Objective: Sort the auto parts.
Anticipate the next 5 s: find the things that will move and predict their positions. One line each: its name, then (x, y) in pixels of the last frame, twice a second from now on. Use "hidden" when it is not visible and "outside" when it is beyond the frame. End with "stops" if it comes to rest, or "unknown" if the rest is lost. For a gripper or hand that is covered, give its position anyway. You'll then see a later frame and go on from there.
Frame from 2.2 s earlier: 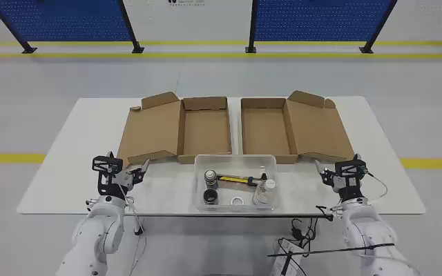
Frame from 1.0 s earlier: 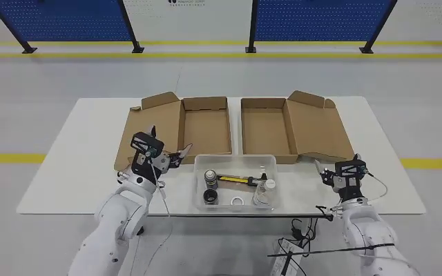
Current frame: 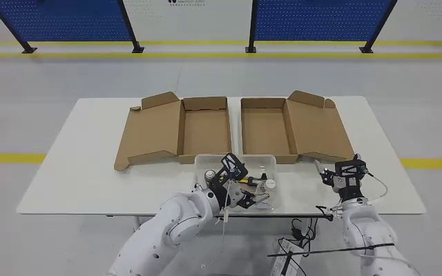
clear bottle with white cap: (264, 193) (264, 193) (264, 193) (265, 193) (266, 193) (267, 193) (259, 182) (251, 183) (243, 191) (241, 194) (230, 173)
robot's left gripper: (252, 183) (253, 183) (266, 185) (269, 190) (271, 192) (271, 190) (265, 176) (251, 174) (245, 193) (244, 195) (235, 175)

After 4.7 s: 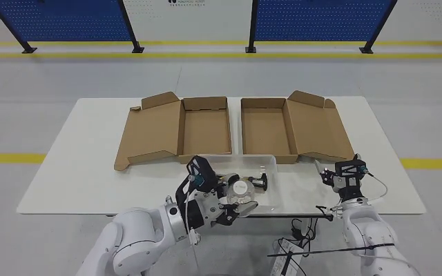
clear bottle with white cap: (240, 193) (222, 159) (207, 126) (205, 124) (204, 122) (202, 120) (199, 125) (195, 130) (193, 135) stops
robot's left gripper: (242, 193) (222, 154) (209, 122) (212, 120) (211, 120) (204, 116) (200, 124) (197, 127) (192, 128) (191, 130) (191, 124)

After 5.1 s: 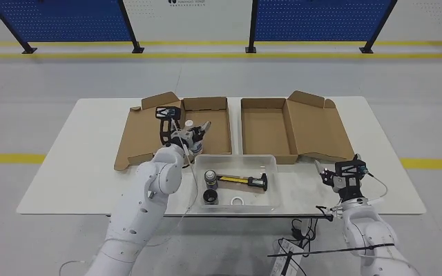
small dark bottle with white cap: (211, 180) (211, 180) (211, 180) (210, 180) (209, 179) (210, 180) (211, 181) (212, 179) (217, 172) (225, 164) (231, 170)
robot's left gripper: (193, 125) (217, 155) (217, 172) (213, 175) (213, 177) (213, 178) (213, 180) (213, 180) (216, 172) (225, 159) (233, 167)

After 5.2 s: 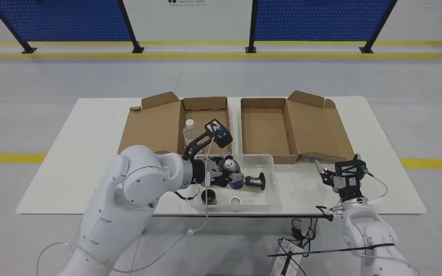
small dark bottle with white cap: (233, 174) (235, 175) (231, 159) (224, 139) (222, 136) (218, 138) (213, 140) (213, 142) stops
robot's left gripper: (233, 170) (234, 171) (230, 156) (221, 134) (224, 130) (217, 132) (215, 137) (214, 140) (215, 138) (225, 131) (232, 157)

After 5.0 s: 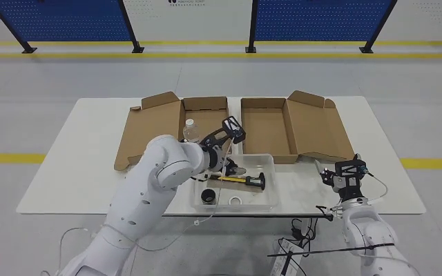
dark can with black cap: (209, 197) (209, 197) (209, 197) (209, 197) (209, 197) (209, 197) (208, 197) (208, 197) (209, 197) (214, 195) (221, 187)
robot's left gripper: (232, 157) (226, 178) (223, 181) (211, 184) (209, 185) (207, 187) (204, 191) (207, 193) (210, 194) (213, 191) (218, 182)

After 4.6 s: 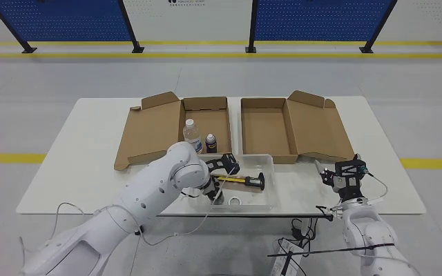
dark can with black cap: (215, 195) (222, 185) (232, 193) (241, 200) (242, 200) (242, 198) (243, 174) (238, 144) (234, 130) (232, 125) (230, 120)
robot's left gripper: (213, 190) (220, 180) (235, 186) (237, 192) (238, 192) (238, 192) (236, 166) (236, 137) (231, 128) (231, 128) (227, 116)

